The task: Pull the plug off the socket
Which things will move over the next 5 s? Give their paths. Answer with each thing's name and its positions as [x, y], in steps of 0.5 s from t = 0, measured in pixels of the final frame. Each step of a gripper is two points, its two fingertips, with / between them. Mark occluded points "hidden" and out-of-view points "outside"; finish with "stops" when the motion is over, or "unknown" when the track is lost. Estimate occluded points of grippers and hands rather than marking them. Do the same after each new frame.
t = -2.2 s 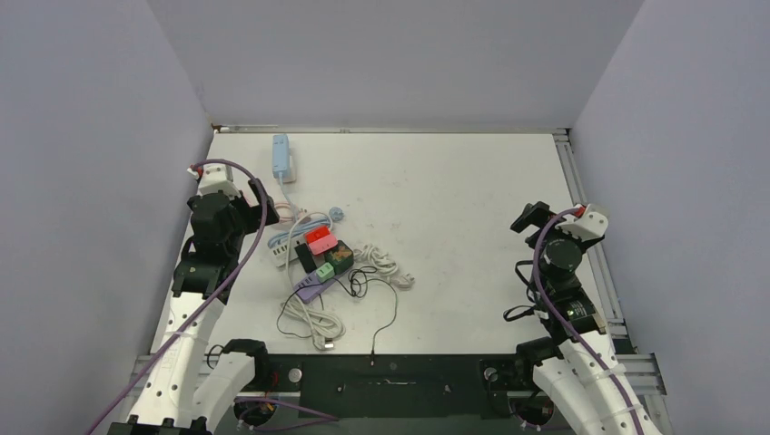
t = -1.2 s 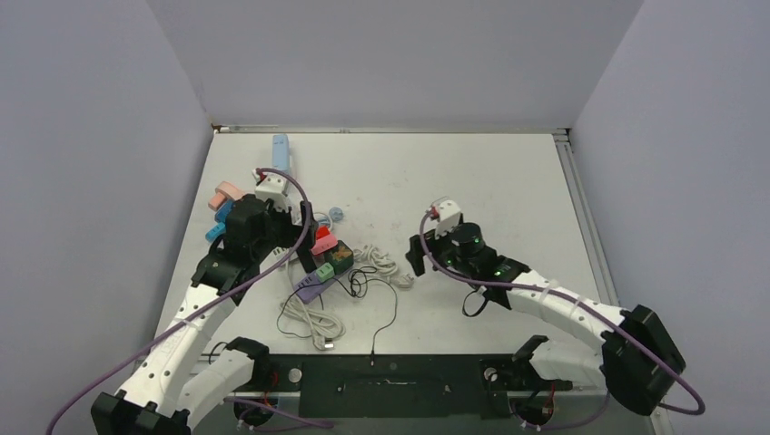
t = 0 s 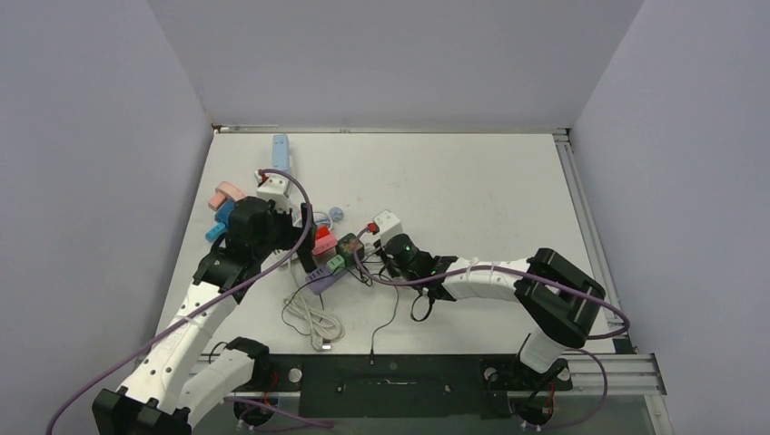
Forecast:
purple power strip: [332, 269] [373, 239] [398, 221] [398, 221] [398, 221] [398, 220] [397, 220] [399, 223] [403, 236] [407, 252] [407, 254]
dark green cube adapter: [350, 248] [389, 226] [412, 213] [412, 213] [411, 213] [411, 213] [410, 213] [412, 217] [414, 234] [414, 254] [417, 255]
light green plug: [336, 263] [371, 233] [393, 215] [393, 215] [393, 215] [392, 214] [391, 214] [394, 217] hidden hidden [403, 245]
bundled white power strip cord: [386, 264] hidden hidden hidden [446, 256] [445, 255] [444, 255] [447, 261] [453, 286] [456, 311] [457, 311]
thin black cable: [356, 297] [379, 280] [388, 271] [378, 273] [368, 274] stops
robot's left gripper: [280, 221]/[316, 226] [307, 223]/[340, 234] [360, 196]/[390, 209] [346, 202]/[378, 216] [345, 202]/[377, 215] [347, 204]/[379, 217] [349, 207]/[380, 219] [349, 207]/[381, 219] [352, 210]/[383, 221] [357, 216]/[387, 227] [373, 207]/[402, 214]
robot's right gripper: [386, 255]/[391, 251] [432, 238]/[438, 236] [438, 230]/[473, 227] [404, 225]/[433, 210] [406, 220]/[431, 200] [403, 223]/[420, 198] [402, 222]/[417, 196] [400, 217]/[411, 200] [400, 243]/[419, 228] [403, 256]/[432, 244] [417, 241]/[447, 226]

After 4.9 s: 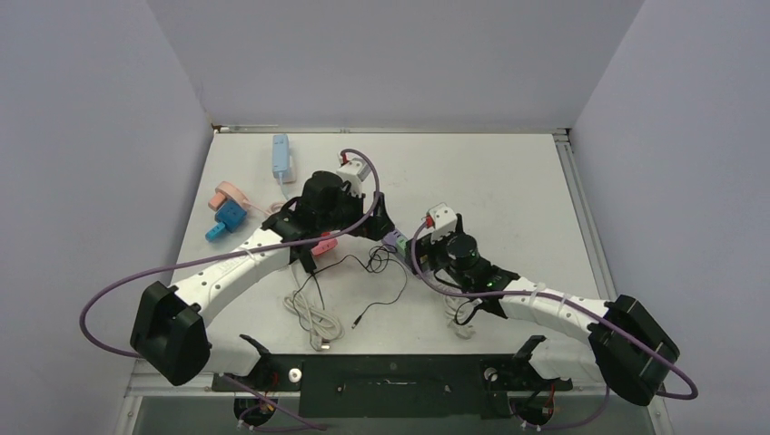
robot's left gripper: [364, 216]/[394, 225] [380, 223]/[409, 226] [388, 239]/[411, 241] [393, 243]/[411, 244] [390, 240]/[404, 239] [394, 243]/[405, 242] [397, 241]/[406, 241] [399, 240]/[407, 239] [401, 239]/[408, 238] [404, 237]/[410, 237] [408, 236]/[413, 236]
robot's right gripper: [407, 248]/[437, 231] [417, 250]/[444, 232] [405, 265]/[430, 244] [407, 259]/[436, 239] [407, 260]/[435, 241] [408, 259]/[433, 242] [411, 257]/[431, 244] [413, 255]/[431, 243] [411, 256]/[429, 244] [411, 258]/[430, 245] [419, 254]/[438, 244]

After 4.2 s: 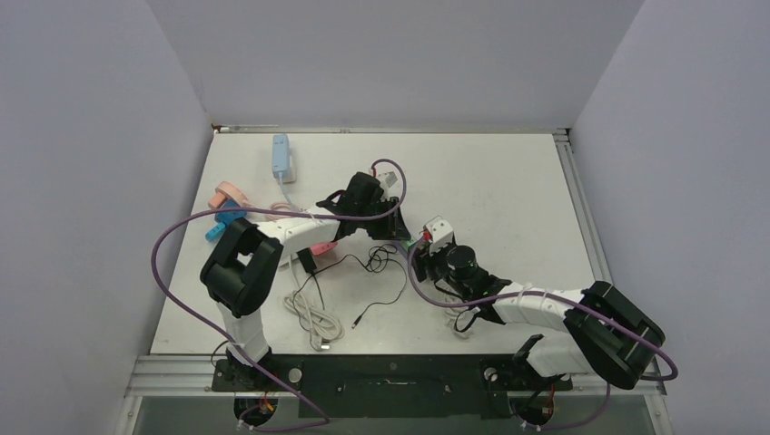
dark green cube adapter: [420, 256] [422, 256] [424, 256] [426, 256] [429, 255] [433, 254] [431, 255] [433, 255] [436, 255] [435, 256] [432, 262]
light green plug: [410, 244] [413, 243] [415, 242] [417, 242] [420, 242] [422, 242] stops
robot's left gripper: [402, 238]/[409, 237] [405, 237]/[411, 237] [408, 236]/[414, 236] [410, 236]/[415, 236] [411, 235]/[416, 235] [414, 236]/[420, 236] stops
robot's right gripper: [410, 257]/[429, 245] [413, 256]/[432, 245] [419, 254]/[438, 244] [416, 257]/[435, 246] [417, 256]/[437, 245] [425, 254]/[444, 245] [421, 258]/[441, 246] [422, 257]/[443, 246] [428, 255]/[447, 245] [425, 257]/[445, 246] [422, 257]/[442, 245]

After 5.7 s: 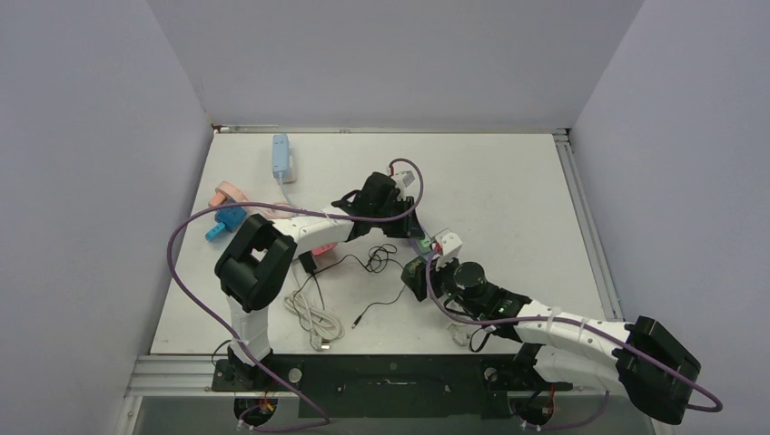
dark green cube adapter: [415, 274] [407, 296] [413, 296] [413, 278] stops
robot's left gripper: [418, 237]/[423, 237] [418, 237]/[423, 237] [418, 237]/[423, 237] [418, 237]/[424, 237] [403, 243]/[427, 246] [376, 215]/[402, 216] [379, 229]/[405, 230] [381, 234]/[405, 235] [387, 236]/[404, 237] [390, 241]/[404, 241] [394, 240]/[406, 240]
robot's right gripper: [407, 276]/[425, 264] [399, 298]/[417, 287] [405, 297]/[426, 287] [404, 294]/[435, 279] [420, 241]/[456, 233] [419, 243]/[453, 233] [418, 248]/[440, 239] [418, 245]/[427, 241] [416, 246]/[426, 242] [414, 248]/[423, 243] [412, 250]/[420, 245]

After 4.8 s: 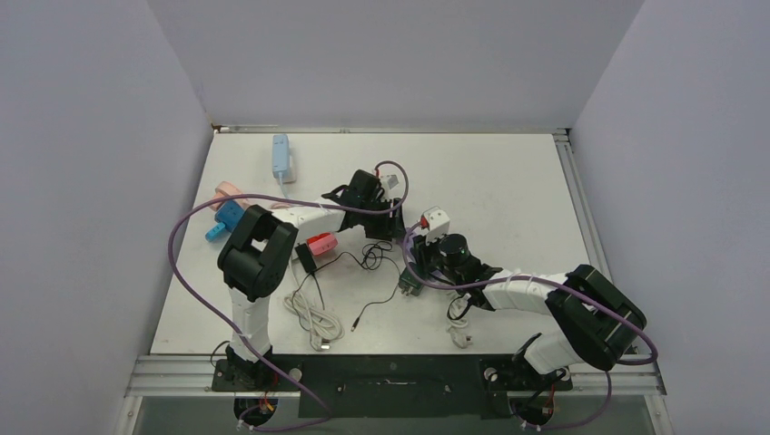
robot's left gripper: [393, 238]/[407, 239] [397, 241]/[407, 241] [400, 238]/[407, 239] [402, 237]/[409, 237] [403, 237]/[410, 237] [404, 238]/[411, 238] [407, 237]/[414, 238] stops

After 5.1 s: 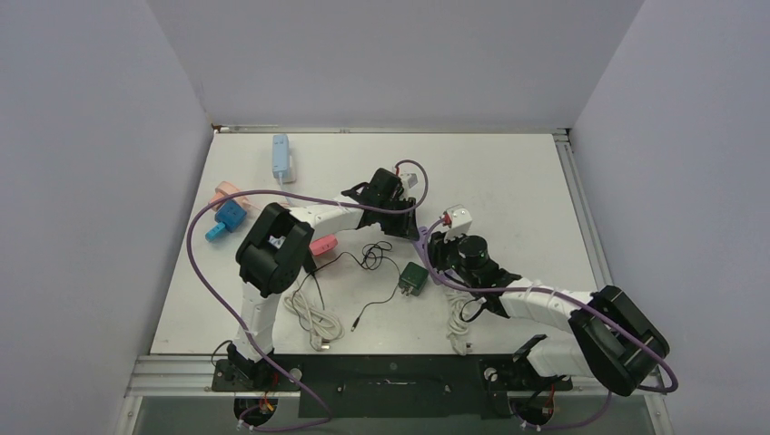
purple power strip: [432, 255] [432, 255] [431, 254] [431, 254] [431, 254] [431, 254] [432, 254] [442, 248] [483, 226] [507, 214] [507, 214]
light green plug: [437, 249] [403, 264] [394, 299] [396, 308] stops
bundled white power strip cord: [458, 322] [458, 322] [458, 322] [458, 322] [458, 322] [458, 322] [458, 322] [460, 318] [480, 288] [492, 270] [492, 269]
robot's left gripper: [410, 238]/[417, 239] [407, 239]/[420, 241] [397, 229]/[422, 236] [366, 198]/[393, 201] [345, 184]/[377, 188] [337, 187]/[369, 191] [336, 187]/[369, 191] [337, 187]/[370, 192] [336, 187]/[369, 191] [331, 184]/[364, 188] [316, 180]/[349, 180]
robot's right gripper: [426, 244]/[435, 241] [396, 270]/[405, 263] [388, 304]/[397, 298] [386, 309]/[404, 297] [370, 287]/[403, 268] [413, 240]/[445, 229] [407, 254]/[438, 239] [426, 245]/[442, 238] [484, 224]/[502, 224] [498, 206]/[519, 209] [480, 207]/[512, 208]

